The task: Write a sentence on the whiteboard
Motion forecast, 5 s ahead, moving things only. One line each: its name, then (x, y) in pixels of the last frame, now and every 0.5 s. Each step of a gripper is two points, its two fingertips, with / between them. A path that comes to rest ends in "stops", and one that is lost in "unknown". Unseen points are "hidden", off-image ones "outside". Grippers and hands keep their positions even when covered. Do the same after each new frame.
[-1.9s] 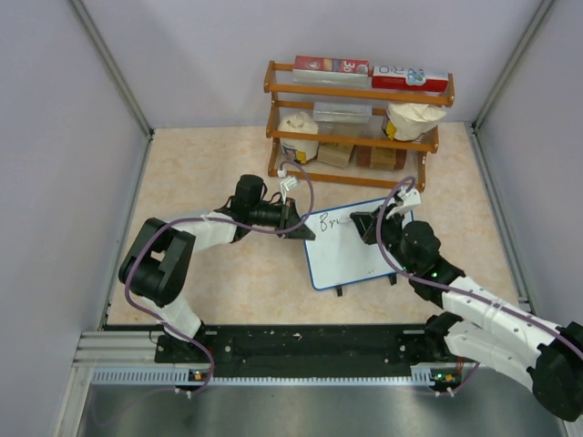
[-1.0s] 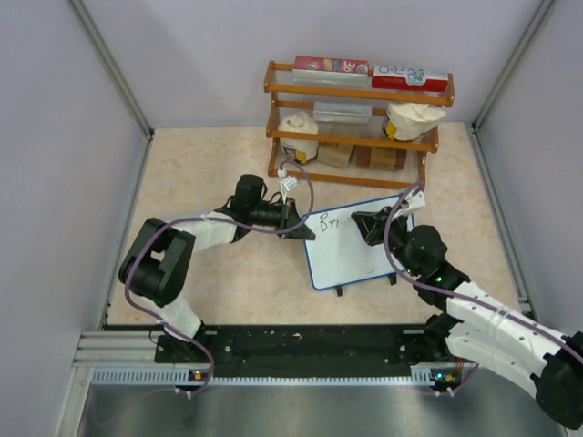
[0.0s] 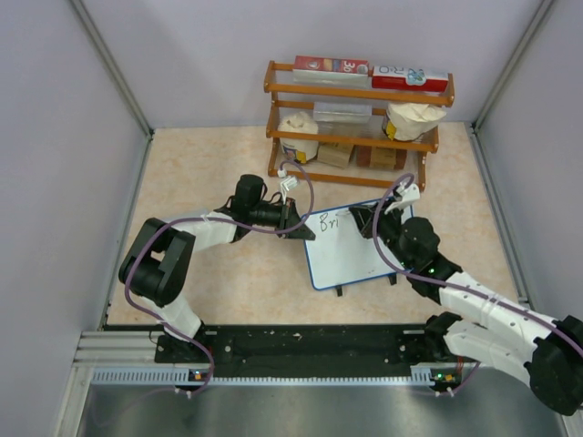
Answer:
white marker pen: (354, 212) (359, 214) (360, 216) (358, 217) (357, 220) (357, 221) (358, 219) (358, 217) (359, 219) (359, 222) (357, 228)
robot's right gripper: (353, 205)/(354, 205) (358, 205)/(360, 205) (359, 209)/(360, 209) (356, 210)/(357, 209) (354, 213)/(355, 213) (356, 215)/(357, 214) (356, 213)/(358, 213) (357, 210)/(358, 210) (358, 213)/(359, 212) (357, 216)/(358, 216) (356, 222)/(357, 221)

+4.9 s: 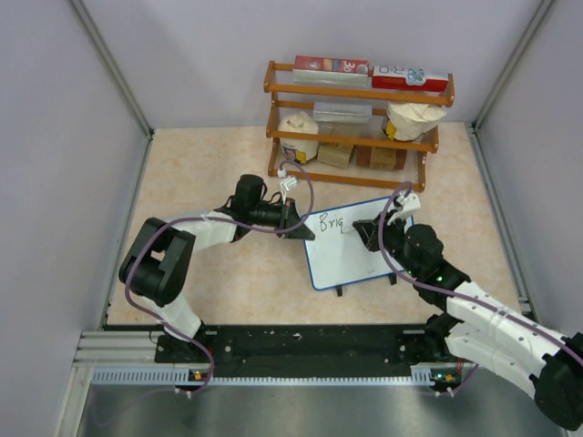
white marker pen: (358, 228) (353, 228) (361, 216) (364, 205) (363, 209) (362, 212) (362, 216) (362, 220) (362, 218) stops
robot's right gripper: (356, 221)/(358, 221) (351, 222)/(353, 222) (359, 208)/(361, 207) (363, 198)/(365, 198) (360, 200)/(362, 199) (361, 203)/(362, 203) (360, 211)/(362, 210) (360, 214)/(361, 213) (360, 211)/(361, 211) (363, 207)/(364, 207) (364, 207)/(365, 207)

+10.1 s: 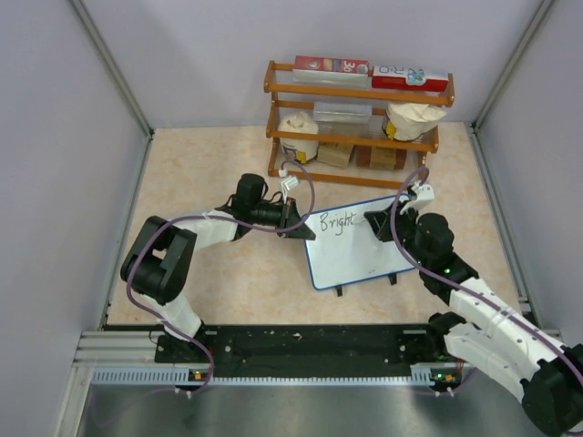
robot's right gripper: (368, 212)/(369, 212) (370, 212)/(371, 212) (376, 206)/(377, 206) (374, 202)/(375, 202) (373, 204)/(375, 203) (373, 209)/(375, 209) (373, 211)/(375, 211) (372, 204)/(374, 204) (373, 205)/(375, 205) (372, 212)/(373, 211) (371, 210)/(372, 210)

